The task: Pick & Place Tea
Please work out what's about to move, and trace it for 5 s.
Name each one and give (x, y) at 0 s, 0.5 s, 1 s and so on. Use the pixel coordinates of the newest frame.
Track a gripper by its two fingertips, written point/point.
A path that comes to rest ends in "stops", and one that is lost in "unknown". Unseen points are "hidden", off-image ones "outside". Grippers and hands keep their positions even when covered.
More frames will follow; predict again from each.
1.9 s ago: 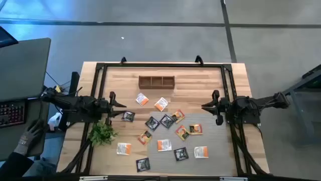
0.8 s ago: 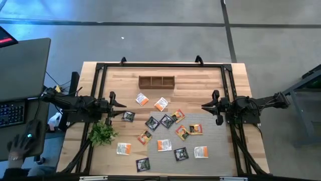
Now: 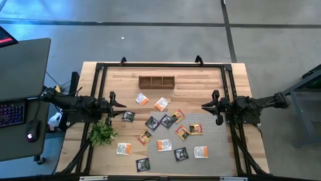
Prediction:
robot's left gripper: (127, 108)/(126, 112) (127, 108)/(126, 112) (127, 108)/(126, 112) (127, 108)/(126, 112) (127, 108)/(126, 112) (126, 107)/(126, 111) (127, 108)/(126, 112) (126, 105)/(125, 109) (121, 89)/(122, 92) (125, 89)/(127, 91) (127, 89)/(129, 92)
robot's right gripper: (201, 108)/(201, 106) (201, 108)/(201, 106) (201, 108)/(201, 106) (201, 108)/(201, 106) (201, 107)/(201, 105) (204, 98)/(204, 97) (207, 90)/(207, 89) (204, 93)/(205, 91) (189, 93)/(191, 89) (165, 99)/(167, 95) (164, 102)/(166, 100)

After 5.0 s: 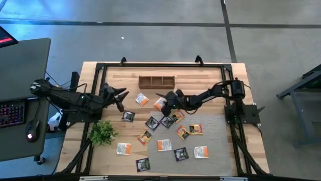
white and orange tea packet: (160, 104) (161, 94) (163, 83) (166, 80) (168, 79) stops
robot's left gripper: (127, 89)/(129, 92) (127, 89)/(129, 91) (126, 89)/(129, 92) (126, 89)/(129, 92) (127, 89)/(129, 92) (128, 92)/(130, 95) (129, 97)/(131, 98) (134, 98)/(136, 99) (134, 98)/(136, 99) (135, 99)/(135, 99) (138, 100)/(139, 101)
robot's right gripper: (164, 102)/(166, 100) (165, 101)/(166, 101) (168, 77)/(168, 77) (168, 76)/(168, 76) (167, 77)/(167, 75) (156, 98)/(156, 93) (150, 104)/(150, 100) (145, 102)/(146, 98) (146, 104)/(146, 100) (146, 106)/(146, 102) (147, 109)/(148, 106)

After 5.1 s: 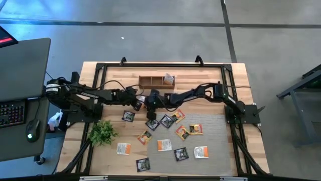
white and orange tea packet: (142, 101) (142, 104) (142, 106) (142, 108) (148, 102) (158, 89) (168, 77) hidden (168, 79) stops
robot's left gripper: (138, 100)/(139, 101) (137, 101)/(140, 104) (138, 101)/(142, 104) (137, 105)/(140, 108) (140, 106)/(141, 106) (155, 93)/(155, 93) (168, 79)/(168, 79) (165, 75)/(166, 77) (162, 76)/(164, 80) (151, 93)/(152, 98) (146, 101)/(148, 105)
robot's right gripper: (148, 110)/(148, 106) (148, 112)/(148, 108) (149, 116)/(149, 112) (148, 115)/(148, 111) (148, 112)/(149, 108) (167, 102)/(168, 98) (180, 93)/(182, 90) (181, 93)/(182, 90) (179, 96)/(180, 92) (175, 113)/(174, 109) (187, 152)/(184, 148)

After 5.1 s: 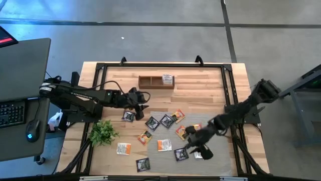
white and orange tea packet: (201, 152) (200, 151) (199, 150) (199, 149) (192, 135) (183, 112) (173, 89) (169, 79) stops
robot's left gripper: (148, 102)/(149, 106) (150, 103)/(152, 107) (150, 103)/(151, 107) (150, 103)/(151, 107) (150, 103)/(151, 107) (149, 100)/(151, 104) (145, 96)/(147, 100) (145, 95)/(147, 99) (146, 99)/(148, 103) (147, 110)/(148, 113) (150, 119)/(151, 122)
robot's right gripper: (191, 154)/(188, 150) (197, 152)/(195, 147) (195, 151)/(192, 145) (195, 146)/(192, 141) (194, 146)/(194, 145) (175, 103)/(175, 103) (170, 77)/(170, 77) (170, 80)/(171, 78) (165, 87)/(167, 83) (165, 129)/(165, 124) (167, 141)/(168, 137)

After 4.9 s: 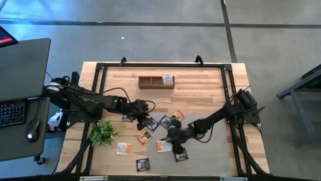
white and orange tea packet: (164, 146) (164, 147) (165, 134) (166, 121) (167, 107) (169, 86) (169, 81) stops
robot's left gripper: (149, 116)/(150, 120) (149, 122)/(150, 126) (149, 121)/(150, 125) (148, 120)/(149, 124) (142, 112)/(143, 116) (133, 99)/(135, 103) (126, 96)/(129, 99) stops
robot's right gripper: (167, 142)/(167, 137) (168, 144)/(168, 140) (170, 145)/(170, 141) (167, 139)/(167, 139) (167, 91)/(167, 91) (171, 78)/(171, 78) (169, 80)/(169, 80) (168, 75)/(168, 75) (168, 83)/(168, 83) (169, 80)/(169, 80) (165, 79)/(165, 78)

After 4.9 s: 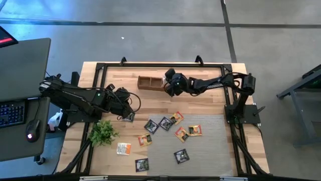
white and orange tea packet: (124, 149) (124, 149) (124, 149) (124, 149) (124, 149) (124, 149) (123, 148) (130, 142) (136, 135) (141, 130) (142, 131)
robot's left gripper: (126, 94)/(129, 98) (126, 94)/(129, 98) (126, 94)/(129, 97) (126, 94)/(129, 97) (130, 115)/(131, 119) (134, 145)/(135, 149) (124, 146)/(126, 149) (130, 139)/(132, 142) (141, 122)/(141, 126) (136, 117)/(137, 121) (138, 118)/(139, 121)
robot's right gripper: (166, 79)/(165, 79) (162, 83)/(161, 81) (162, 85)/(162, 85) (164, 83)/(164, 83) (159, 106)/(159, 106) (160, 117)/(160, 117) (160, 125)/(160, 125) (158, 124)/(158, 124) (158, 124)/(158, 124) (159, 122)/(159, 122) (159, 119)/(159, 119)

